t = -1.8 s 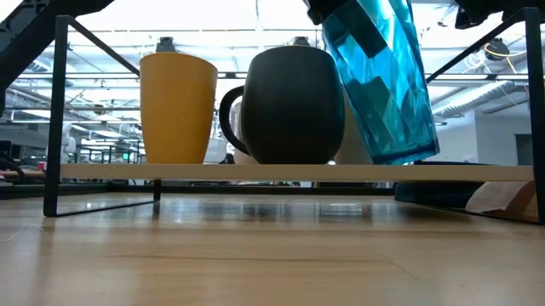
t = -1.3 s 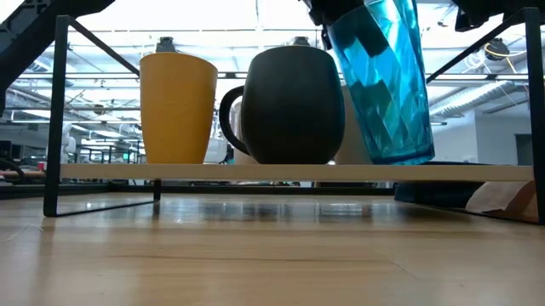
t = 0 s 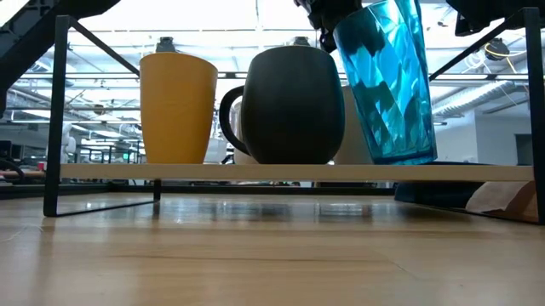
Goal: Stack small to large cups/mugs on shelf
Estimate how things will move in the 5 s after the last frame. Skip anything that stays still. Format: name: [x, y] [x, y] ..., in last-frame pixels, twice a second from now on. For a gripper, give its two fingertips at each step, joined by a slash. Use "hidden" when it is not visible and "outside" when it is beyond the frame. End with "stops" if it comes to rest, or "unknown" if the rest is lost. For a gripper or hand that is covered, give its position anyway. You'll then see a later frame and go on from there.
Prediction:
robot's left gripper: [376, 44]/[376, 40] [376, 47]/[377, 36] [378, 29]/[379, 15] outside outside outside outside [129, 18]/[115, 5] [135, 51]/[123, 40] [134, 74]/[124, 64] [136, 83]/[128, 72]

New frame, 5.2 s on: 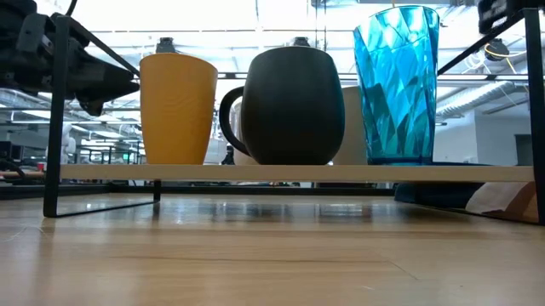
robot's left gripper: [139, 86]/[133, 75] [140, 84]/[134, 73] [140, 83]/[134, 73] [140, 83]/[133, 72] [138, 80]/[131, 69] [133, 58]/[125, 50] [129, 54]/[128, 54] stops
robot's right gripper: outside outside [454, 31]/[441, 43] [429, 84]/[422, 92] [427, 91]/[421, 97] [423, 78]/[418, 85] [422, 80]/[422, 80] stops

